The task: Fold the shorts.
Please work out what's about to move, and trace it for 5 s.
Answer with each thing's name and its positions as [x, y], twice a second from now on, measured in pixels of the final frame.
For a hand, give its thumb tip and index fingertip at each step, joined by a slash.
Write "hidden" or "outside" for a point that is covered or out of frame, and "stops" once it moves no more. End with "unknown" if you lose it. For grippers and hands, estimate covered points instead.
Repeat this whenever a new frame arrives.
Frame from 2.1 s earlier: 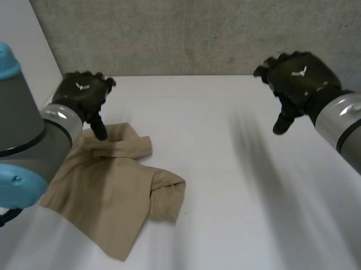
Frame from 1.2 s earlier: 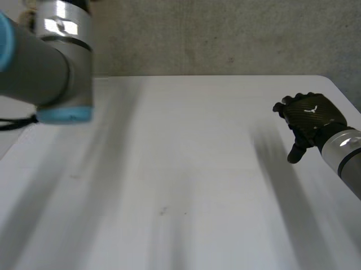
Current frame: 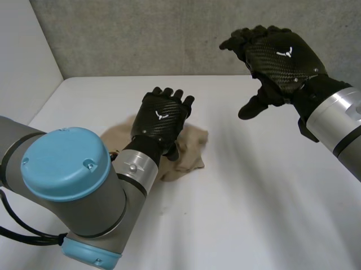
tan shorts: [139, 156] [139, 156] [139, 156] [149, 156] [175, 156] [201, 157] [201, 157] [197, 156] [195, 148] [168, 154] [164, 153]
left robot hand: [174, 157]/[191, 98] [131, 142]/[138, 90] [84, 153]/[83, 127] [111, 156]/[114, 135] [173, 154]/[182, 118] [235, 151]/[250, 102] [143, 147]/[146, 110] [151, 177]/[155, 146] [147, 138]/[144, 121] [135, 99]/[136, 73] [138, 119]/[139, 73]
right robot hand: [241, 116]/[221, 47] [250, 137]/[231, 77] [250, 164]/[228, 110] [260, 159]/[242, 106] [286, 145]/[275, 91] [312, 131]/[308, 76] [270, 188]/[242, 140] [265, 194]/[240, 171] [263, 151]/[255, 138] [262, 125]/[252, 110] [234, 148]/[230, 131]

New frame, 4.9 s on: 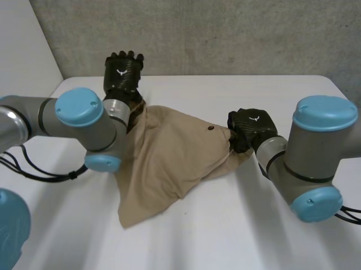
tan shorts: [165, 153] [162, 153] [162, 153] [162, 150] [161, 100] [161, 104] [187, 183] [181, 175] [179, 173] [178, 171] [177, 165]
left robot hand: [139, 100]/[140, 56] [133, 198]/[135, 141] [141, 222]/[144, 182] [138, 210]/[143, 192] outside outside [122, 92]/[123, 67] [133, 87]/[136, 37] [126, 145]/[130, 87] [134, 246]/[147, 199] [134, 257]/[148, 218]
right robot hand: [235, 147]/[231, 130] [232, 151]/[227, 133] [232, 154]/[227, 136] [232, 153]/[228, 136] outside [296, 55]/[282, 31] [251, 117]/[237, 88] [245, 108]/[235, 65] [265, 152]/[249, 121] [266, 197]/[248, 175] [263, 191]/[245, 171]

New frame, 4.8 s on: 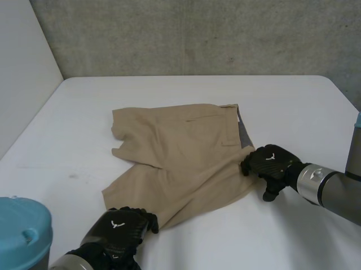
tan shorts: [177, 166] [177, 163] [177, 158] [190, 168] [199, 174] [200, 174] [200, 174] [200, 155] [198, 157] stops
left robot hand: [137, 269]/[155, 231] [129, 237]/[136, 199] [132, 214]/[138, 186] [110, 143]/[112, 130] [138, 206]/[149, 172] [161, 236]/[171, 202] [160, 223]/[167, 204] [147, 157]/[154, 135] [142, 188]/[147, 166] [137, 210]/[141, 187] [134, 194]/[136, 174]
right robot hand: [267, 199]/[246, 174] [257, 179]/[244, 166] [259, 172]/[250, 161] [284, 142]/[275, 132] [280, 151]/[272, 140] [274, 166]/[266, 154] [273, 165]/[266, 153] [255, 165]/[249, 150] [257, 168]/[250, 152] [257, 170]/[250, 155] [255, 171]/[248, 157]

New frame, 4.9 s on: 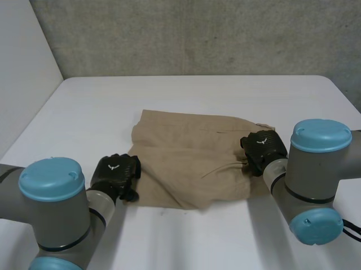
tan shorts: [196, 159] [196, 157] [196, 154] [193, 161] [206, 181] [195, 62] [195, 116] [201, 160] [210, 173] [208, 164] [208, 158]
left robot hand: [135, 198]/[138, 177] [129, 180]/[132, 162] [124, 162]/[126, 147] [107, 161]/[110, 150] [109, 177]/[114, 167] outside outside [118, 192]/[125, 183] [124, 183]/[132, 175] [137, 154]/[144, 140] [141, 155]/[149, 129]
right robot hand: [254, 172]/[247, 157] [257, 169]/[250, 154] [259, 165]/[252, 150] [294, 171]/[282, 153] [299, 170]/[288, 155] outside outside [296, 168]/[285, 150] [312, 166]/[299, 149] [291, 153]/[281, 135] [290, 162]/[279, 137]

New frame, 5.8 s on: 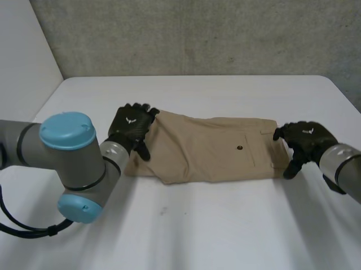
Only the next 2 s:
tan shorts: [208, 148] [216, 150] [224, 152] [212, 154] [197, 156]
left robot hand: [147, 157]/[157, 111] [139, 151]/[149, 100] [131, 144]/[140, 89] [150, 140]/[158, 86] [170, 137]/[177, 85]
right robot hand: [287, 176]/[275, 138] [294, 151]/[282, 123] [300, 126]/[289, 107] [258, 130]/[247, 98] [215, 140]/[204, 92]

